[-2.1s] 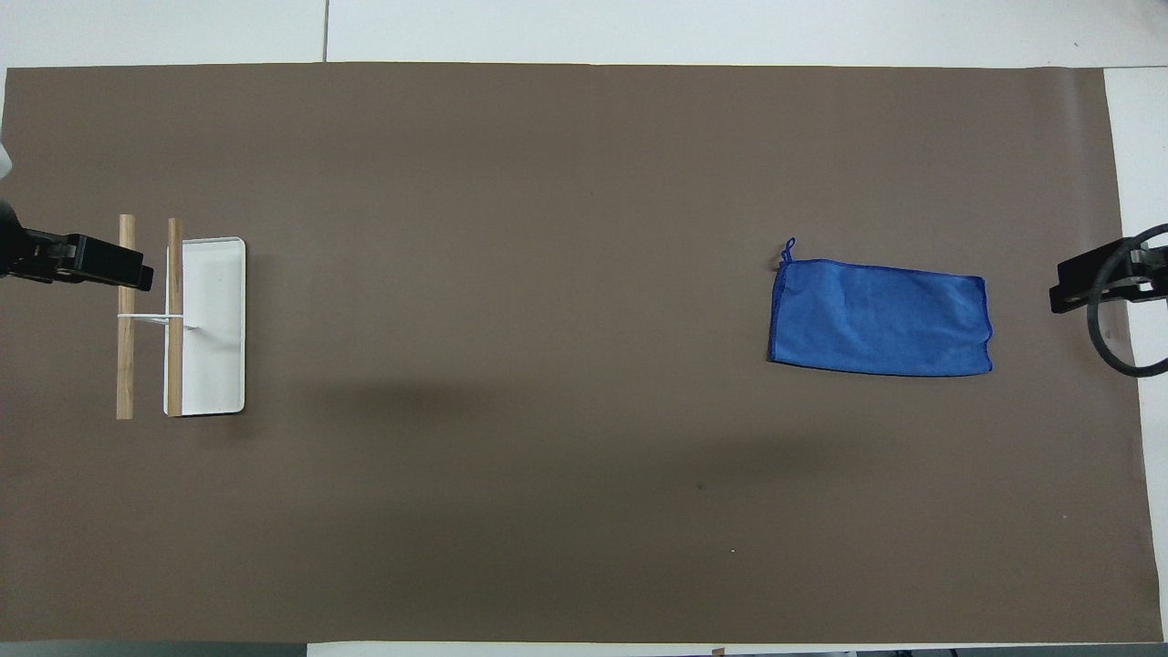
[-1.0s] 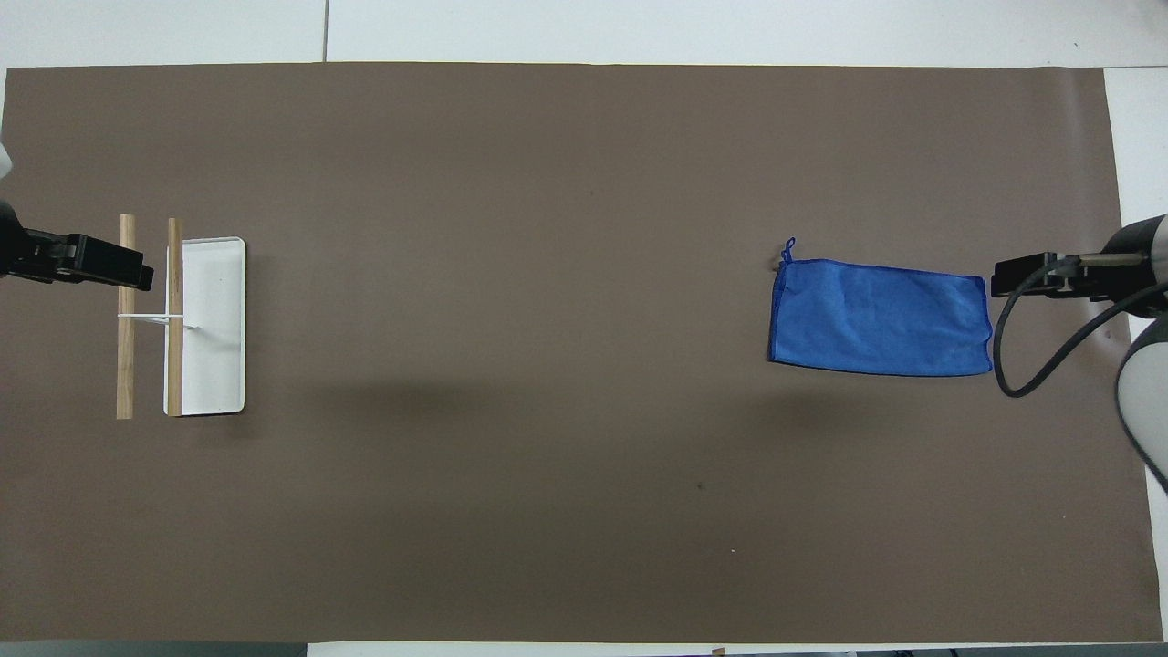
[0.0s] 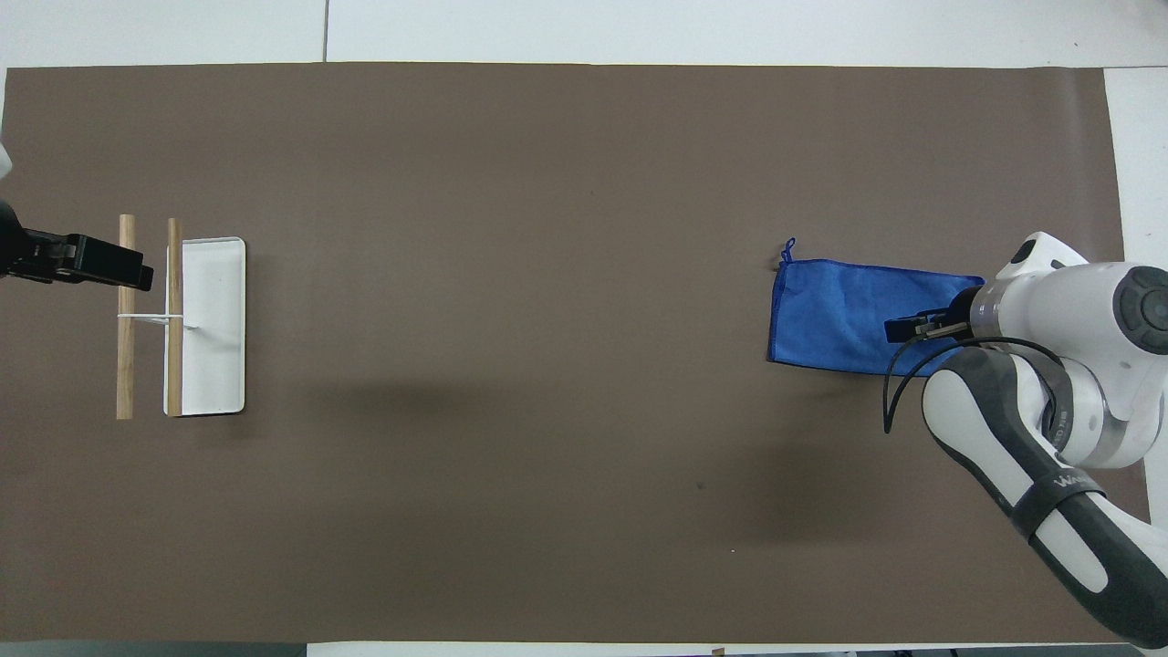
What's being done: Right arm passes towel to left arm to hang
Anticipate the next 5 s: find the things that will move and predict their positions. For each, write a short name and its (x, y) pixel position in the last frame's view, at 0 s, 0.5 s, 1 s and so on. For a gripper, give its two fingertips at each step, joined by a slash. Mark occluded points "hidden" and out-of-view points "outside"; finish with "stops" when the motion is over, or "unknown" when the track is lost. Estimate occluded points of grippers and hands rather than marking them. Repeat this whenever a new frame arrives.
blue towel: (880, 318) (880, 318) (880, 319) (874, 318) (839, 297) (737, 256) (565, 255) (420, 252) (361, 260) stops
robot's left gripper: (142, 278)/(50, 272) (142, 278)/(50, 272) (142, 278)/(50, 272) (142, 278)/(50, 272) (142, 278)/(50, 272) (143, 278)/(50, 272) (157, 278)/(65, 271) (213, 247)/(134, 286) (284, 192)/(261, 277) (323, 204)/(314, 288) (349, 235)/(342, 316)
robot's right gripper: (953, 314)/(889, 327) (958, 320)/(896, 334) (934, 326)/(899, 335) (911, 328)/(908, 329) (877, 294)/(874, 294) (751, 237)/(748, 235) (569, 221)/(566, 217) (425, 215)/(424, 211) (372, 229)/(371, 224) stops

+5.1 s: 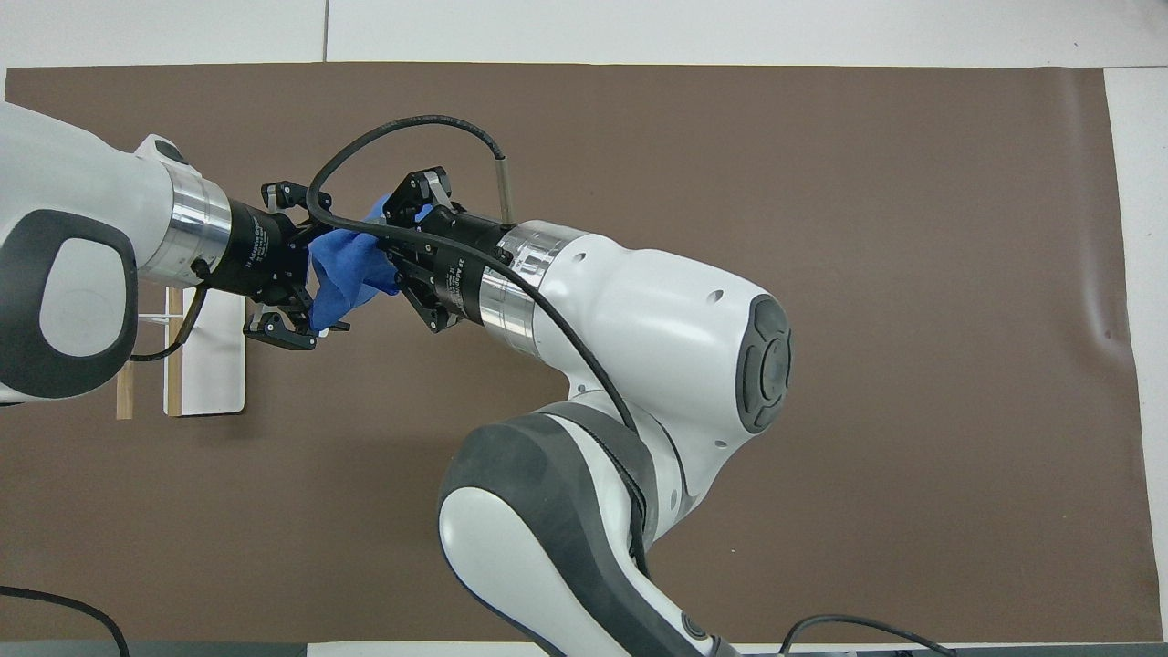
blue towel: (356, 261) (358, 263) (362, 261) (354, 259) (299, 264) (274, 266) (191, 279) (134, 288) (133, 300) (163, 303) (173, 301)
robot's left gripper: (351, 239)/(343, 320) (379, 274)/(376, 309) (371, 283)/(371, 285) (333, 262)/(333, 264) (283, 244)/(282, 245) (222, 239)/(221, 241) (97, 241)/(97, 243) (4, 271)/(4, 273) (4, 296)/(4, 298) (23, 304)/(24, 328) outside
robot's right gripper: (369, 230)/(369, 225) (370, 230)/(369, 225) (373, 228)/(372, 223) (437, 230)/(419, 188) (653, 210)/(605, 166) (820, 228)/(756, 212) (991, 265)/(911, 263) outside/(1061, 297) (1160, 278)/(1051, 282) (1165, 282)/(1055, 284) (1147, 284)/(1037, 284)

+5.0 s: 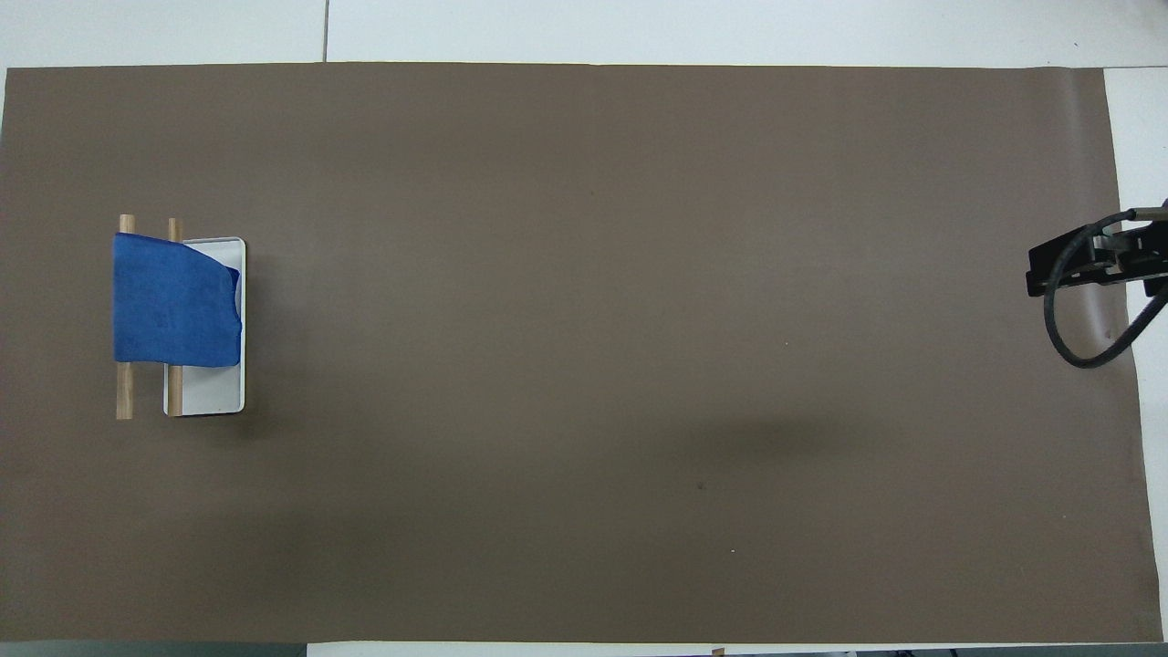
robot's left gripper: outside (71, 143)/(40, 220) (136, 182)/(63, 227) (104, 236)/(7, 254) (121, 280)/(21, 286) stops
robot's right gripper: (1147, 284)/(1037, 284) (1149, 296)/(1038, 296) (1137, 298)/(1027, 298) stops

